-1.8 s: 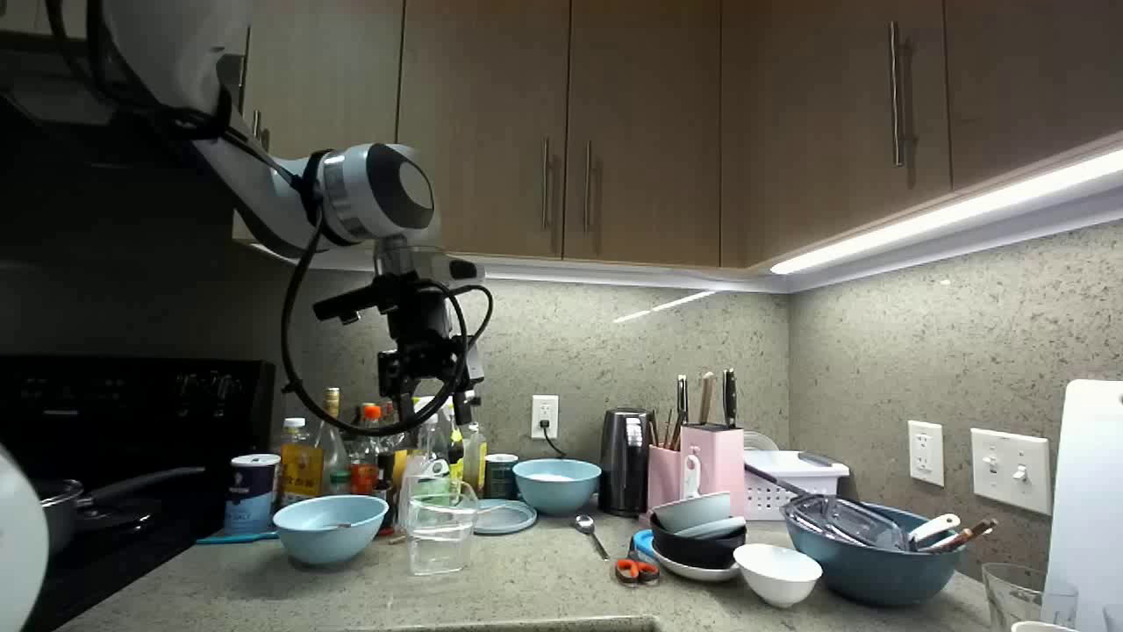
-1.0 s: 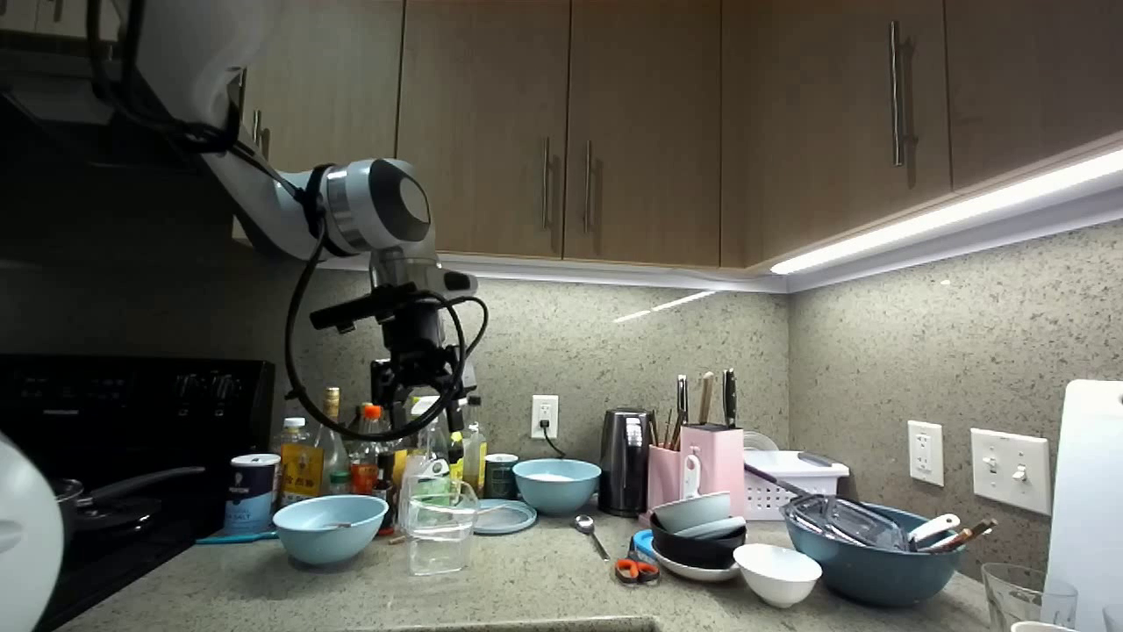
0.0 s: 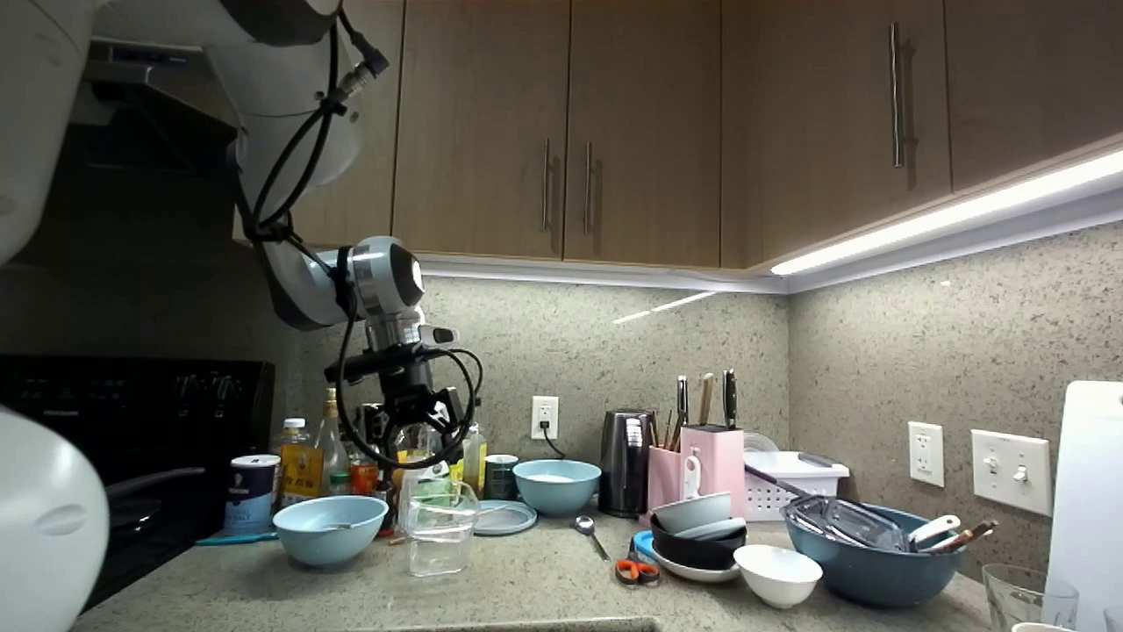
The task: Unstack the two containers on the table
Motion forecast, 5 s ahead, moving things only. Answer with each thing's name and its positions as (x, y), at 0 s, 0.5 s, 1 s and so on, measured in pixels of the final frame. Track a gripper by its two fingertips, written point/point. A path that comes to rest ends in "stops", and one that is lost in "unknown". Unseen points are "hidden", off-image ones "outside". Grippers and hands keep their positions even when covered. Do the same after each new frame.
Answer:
clear plastic container: (442, 516) (442, 516) (443, 516) (446, 512) (455, 496) (464, 480) (474, 453) (494, 482) (510, 512) (516, 525) (523, 543)
gripper: (448, 459)/(397, 470) (451, 479)/(398, 489) (437, 504)/(385, 515) (436, 511)/(406, 518) (429, 497)/(424, 499) (437, 482)/(432, 483) (452, 453)/(448, 455) (462, 458)/(458, 459) (481, 502)/(477, 501) (481, 511)/(477, 511) (493, 532)/(489, 532)

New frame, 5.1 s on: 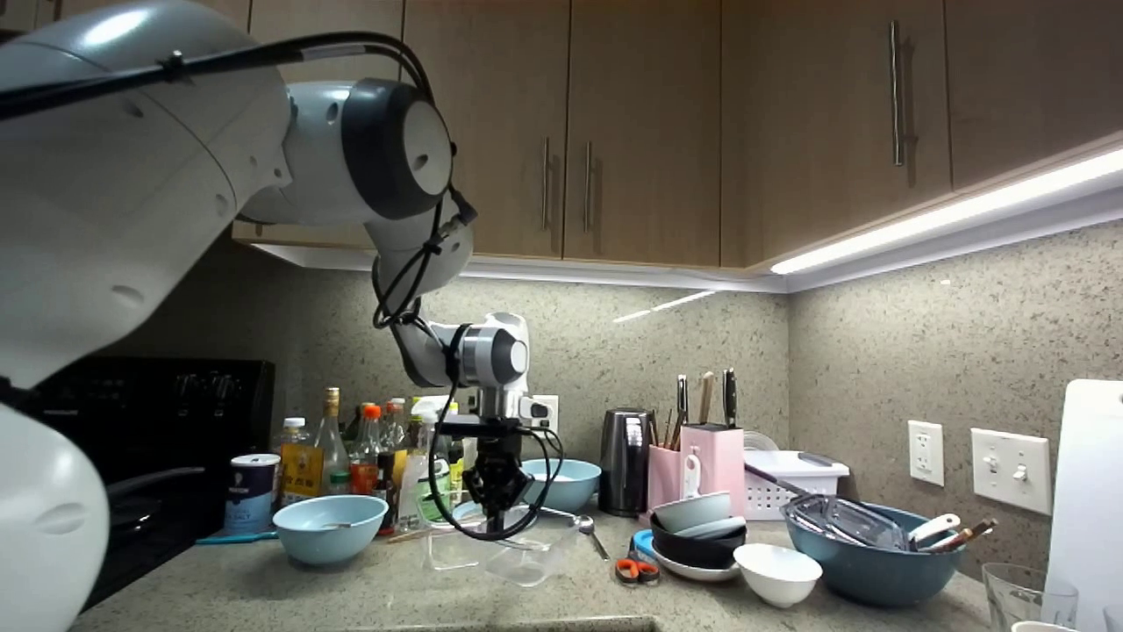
gripper: (497, 535)/(493, 534) (504, 541)/(499, 541) (517, 534)/(493, 532) (508, 487)/(468, 484) (484, 433)/(447, 430) (483, 435)/(446, 432) (480, 442)/(442, 439) (476, 463)/(438, 461) (495, 489)/(454, 487) (508, 518)/(463, 517) (517, 517)/(471, 517)

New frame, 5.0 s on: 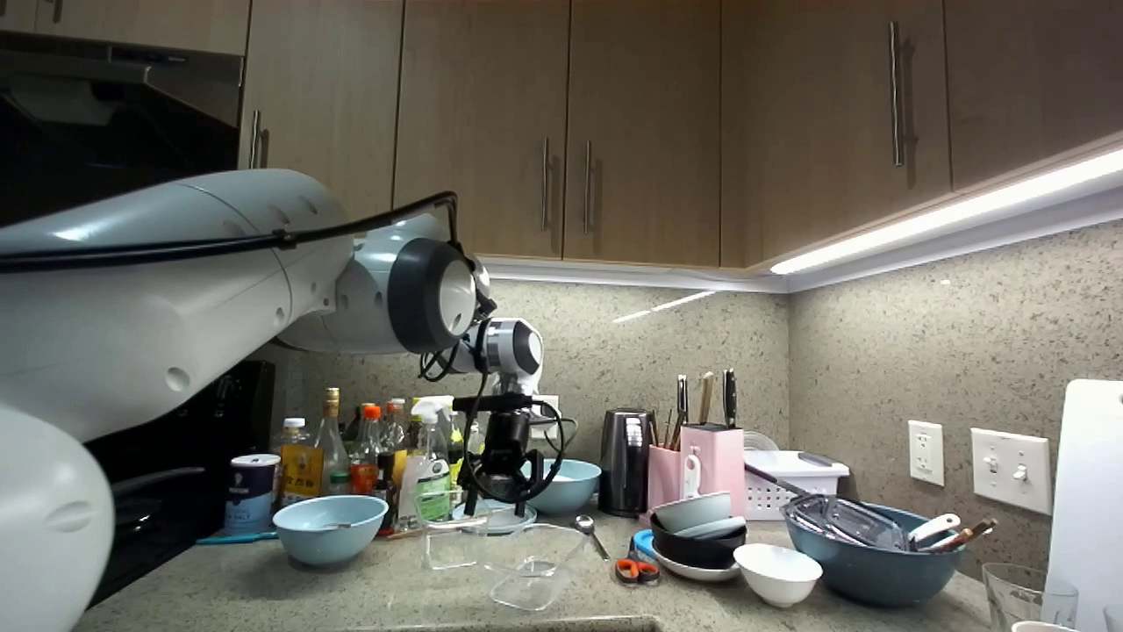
clear plastic container: (533, 567) (532, 566) (531, 566) (530, 565) (546, 569) (551, 570) (558, 565) stops
gripper: (517, 517)/(471, 517) (520, 520)/(474, 516) (527, 526)/(483, 521) (531, 558)/(488, 551) (522, 588)/(499, 584) (514, 587)/(511, 586) (518, 583)/(515, 583) (532, 589)/(515, 591) (541, 560)/(500, 567) (528, 493)/(481, 506) (522, 502)/(474, 513)

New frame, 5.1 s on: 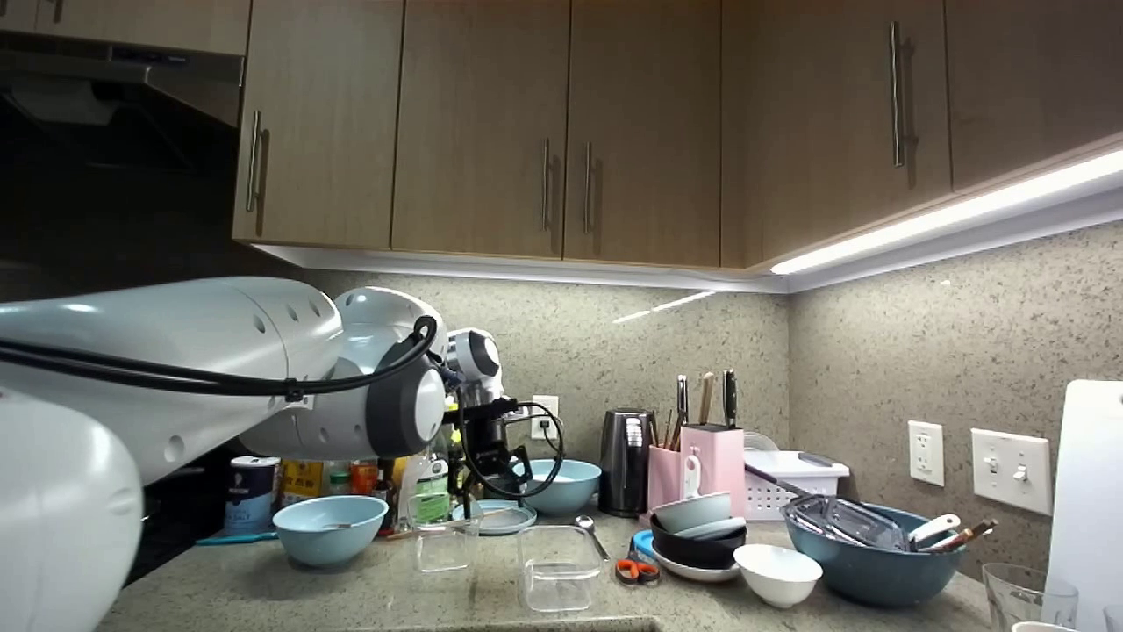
clear plastic container: (446, 541) (445, 540) (437, 532) (414, 542) (411, 541) (422, 547) (425, 548) (410, 548) (423, 541) (456, 549) (460, 549)
light blue bowl with utensil: (330, 528) (330, 528) (330, 528) (310, 530) (305, 530) stops
gripper: (520, 507)/(472, 518) (502, 531)/(459, 540) (484, 542)/(464, 547) (471, 545)/(469, 546) (468, 540)/(466, 541) (478, 536)/(455, 543) (473, 538)/(441, 544) (462, 543)/(453, 544) (464, 531)/(458, 531) (481, 536)/(477, 535) (487, 543)/(479, 541)

